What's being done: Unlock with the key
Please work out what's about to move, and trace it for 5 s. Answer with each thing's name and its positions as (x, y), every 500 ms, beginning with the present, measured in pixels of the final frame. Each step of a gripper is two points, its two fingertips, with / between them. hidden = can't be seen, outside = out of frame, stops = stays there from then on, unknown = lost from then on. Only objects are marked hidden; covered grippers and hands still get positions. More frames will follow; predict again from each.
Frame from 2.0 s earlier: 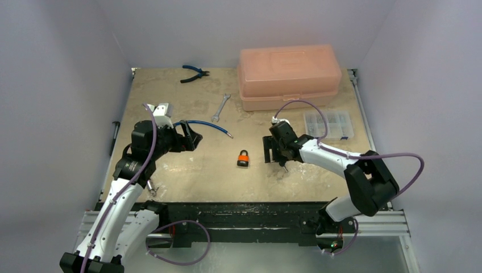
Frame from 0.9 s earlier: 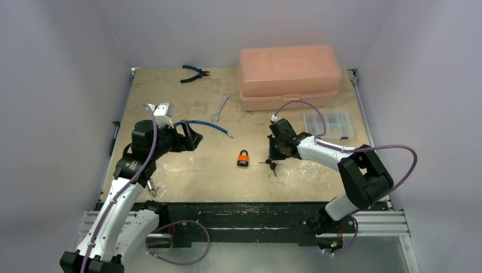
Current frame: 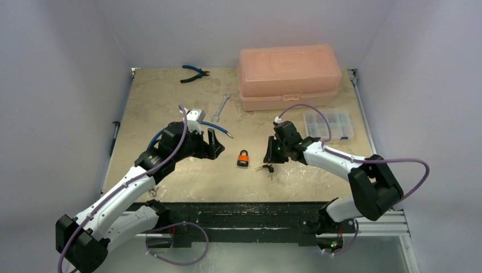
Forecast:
bunch of black-headed keys: (267, 168) (270, 170) (272, 172) (274, 173) (273, 173) (272, 173) (269, 171) (260, 165) (247, 168) (238, 196) (238, 196)
robot's left gripper: (207, 143)/(223, 147) (199, 142)/(217, 146) (197, 142)/(215, 146) (197, 143)/(215, 148) (197, 143)/(215, 148) (196, 143)/(214, 148) (198, 144)/(215, 149) (206, 142)/(222, 149) (223, 144)/(232, 155) (228, 148)/(232, 157) (204, 141)/(217, 146)
robot's right gripper: (264, 161)/(268, 161) (262, 163)/(278, 163) (268, 167)/(281, 165) (266, 169)/(278, 166) (265, 167)/(277, 164) (266, 168)/(271, 167) (265, 168)/(270, 167) (258, 165)/(263, 164) (242, 167)/(245, 165) (239, 166)/(239, 166) (234, 188)/(247, 180)

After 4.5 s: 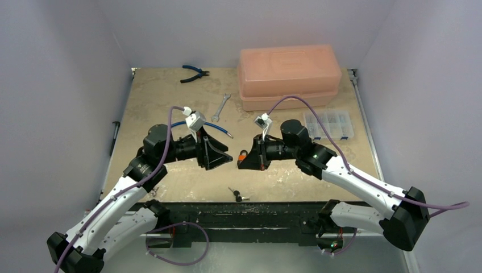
bunch of black-headed keys: (238, 196) (238, 196) hidden hidden hidden (240, 199) hidden (256, 167) stops
robot's left gripper: (228, 148)/(232, 157) (203, 140)/(217, 146) (171, 136)/(190, 137) (167, 136)/(186, 136) (167, 136)/(186, 136) (171, 136)/(189, 137) (184, 136)/(200, 139) (205, 138)/(218, 142) (219, 143)/(228, 142) (227, 147)/(236, 146) (235, 150)/(244, 149)
robot's right gripper: (239, 166)/(239, 166) (234, 189)/(247, 180) (227, 203)/(240, 193) (231, 199)/(242, 192) (234, 197)/(237, 195) (237, 194)/(237, 194) (247, 184)/(247, 184) (255, 166)/(255, 166) (252, 165)/(252, 165) stops

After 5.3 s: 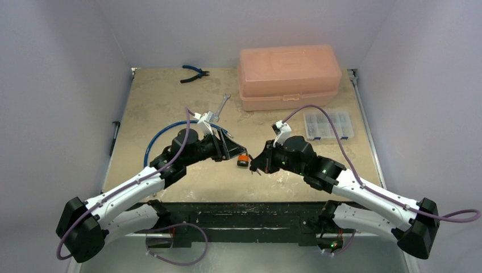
bunch of black-headed keys: (253, 165) (252, 164) (251, 161) (251, 157) (250, 154) (250, 153) (250, 154) (251, 155) (260, 156) (269, 157) (273, 159)
robot's left gripper: (239, 150)/(245, 149) (244, 149)/(246, 149) (246, 148)/(247, 148) (246, 146)/(246, 146) (247, 142)/(247, 142) (246, 141)/(247, 141) (247, 141)/(247, 141) (246, 140)/(247, 140) (227, 134)/(244, 135) (225, 153)/(244, 154) (234, 158)/(251, 160)
robot's right gripper: (252, 162)/(252, 162) (251, 161)/(252, 161) (244, 164)/(258, 160) (248, 158)/(262, 153) (250, 153)/(259, 148) (248, 154)/(254, 149) (247, 152)/(251, 150) (248, 152)/(249, 152) (258, 154)/(258, 154) (270, 157)/(270, 157) (275, 158)/(275, 158)

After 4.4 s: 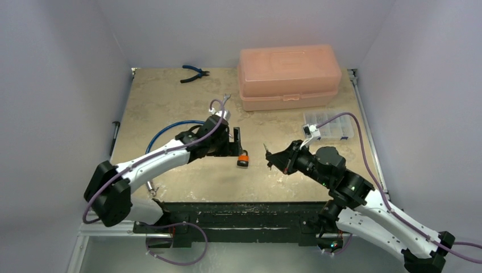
orange and black padlock: (243, 159) (243, 159) (243, 159) hidden hidden hidden (253, 139) (250, 135) stops
bunch of black-headed keys: (268, 157) (272, 158) (276, 160) (278, 160) (280, 160) (282, 160) (278, 162) (267, 162) (262, 161) (258, 158) (257, 156)
robot's left gripper: (223, 151)/(242, 151) (233, 157)/(251, 158) (235, 159)/(250, 160) (237, 161)/(249, 162) (238, 160)/(249, 161) (248, 154)/(258, 153) (250, 144)/(259, 139) (248, 143)/(255, 136) (248, 139)/(254, 131) stops
robot's right gripper: (268, 156)/(268, 156) (274, 158)/(274, 158) (276, 159)/(276, 159) (276, 159)/(277, 159) (278, 160)/(278, 160) (282, 158)/(282, 158) (279, 161)/(279, 161) (267, 161)/(267, 161) (261, 160)/(261, 160) (257, 156)/(258, 156) (255, 153)/(255, 153)

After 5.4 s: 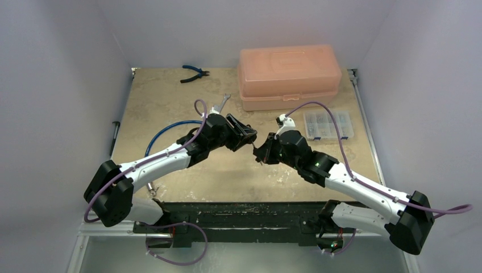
orange and black padlock: (249, 132) (249, 132) (249, 132) (247, 130) (244, 130) (242, 130) (241, 130) (239, 129) (238, 127) (239, 124) (238, 121)
bunch of black-headed keys: (257, 155) (257, 154) (256, 153) (253, 151) (251, 150) (249, 151) (247, 150) (245, 149) (244, 148) (245, 144) (244, 141)
robot's left gripper: (249, 139)/(255, 131) (249, 139)/(255, 132) (249, 139)/(255, 132) (247, 138)/(253, 131) (243, 138)/(250, 132) (241, 139)/(248, 132) (239, 138)/(246, 131) (237, 137)/(245, 131) (235, 136)/(243, 130) (237, 132)/(245, 126) (237, 129)/(244, 123)
robot's right gripper: (256, 152)/(256, 152) (255, 151)/(256, 151) (254, 150)/(254, 150) (252, 149)/(253, 149) (249, 147)/(249, 147) (248, 148)/(248, 148) (246, 147)/(246, 147) (244, 146)/(244, 146) (242, 146)/(242, 146) (244, 140)/(244, 140) (243, 137)/(243, 137)

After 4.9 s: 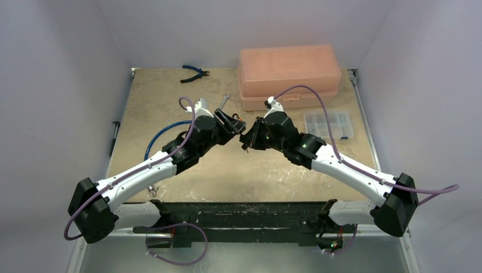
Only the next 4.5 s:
orange and black padlock: (238, 121) (237, 116) (237, 110) (236, 105) (239, 108) (250, 98) (250, 102) (250, 108) (249, 114) (245, 122)
bunch of black-headed keys: (244, 142) (245, 137) (246, 131) (246, 128) (247, 129) (254, 118) (255, 122) (256, 129) (257, 135) (254, 142)
robot's left gripper: (237, 130)/(244, 123) (237, 121)/(244, 116) (236, 118)/(244, 114) (238, 114)/(246, 110) (240, 115)/(249, 114) (246, 122)/(256, 124) (231, 122)/(246, 128) (234, 117)/(245, 131) (244, 118)/(254, 129) (251, 120)/(258, 130)
robot's right gripper: (243, 138)/(244, 138) (244, 129)/(244, 129) (243, 125)/(243, 125) (244, 121)/(245, 121) (246, 124)/(246, 124) (253, 115)/(253, 115) (255, 116)/(255, 116) (251, 128)/(251, 128) (254, 131)/(254, 131) (252, 138)/(252, 138)

